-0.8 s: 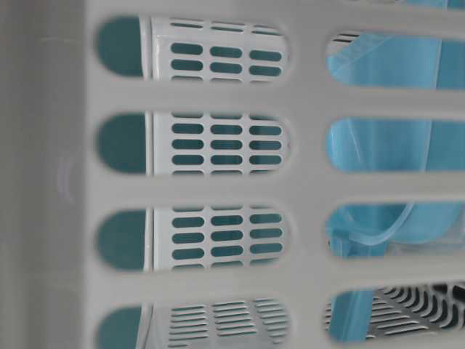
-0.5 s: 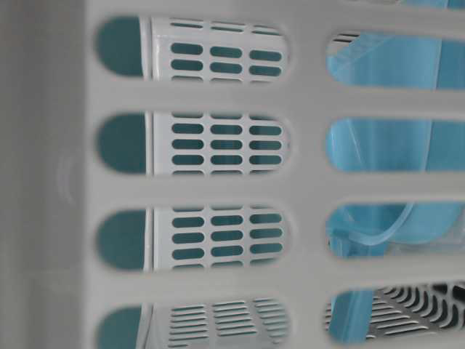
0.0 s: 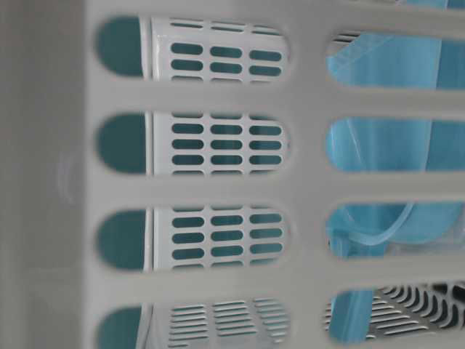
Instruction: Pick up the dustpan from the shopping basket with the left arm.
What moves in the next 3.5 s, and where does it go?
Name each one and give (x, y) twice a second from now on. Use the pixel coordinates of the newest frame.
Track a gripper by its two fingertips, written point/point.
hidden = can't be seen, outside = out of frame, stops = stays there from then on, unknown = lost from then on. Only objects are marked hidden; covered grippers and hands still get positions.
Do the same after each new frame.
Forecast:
blue plastic dustpan: (403, 140) (403, 140) (403, 140) (403, 140) (339, 144) (275, 149) hidden hidden
black robot gripper: outside (208, 254)/(205, 281) (276, 251)/(301, 289) (356, 256)/(401, 295) (324, 253)/(353, 273) (269, 244)/(282, 252) outside outside

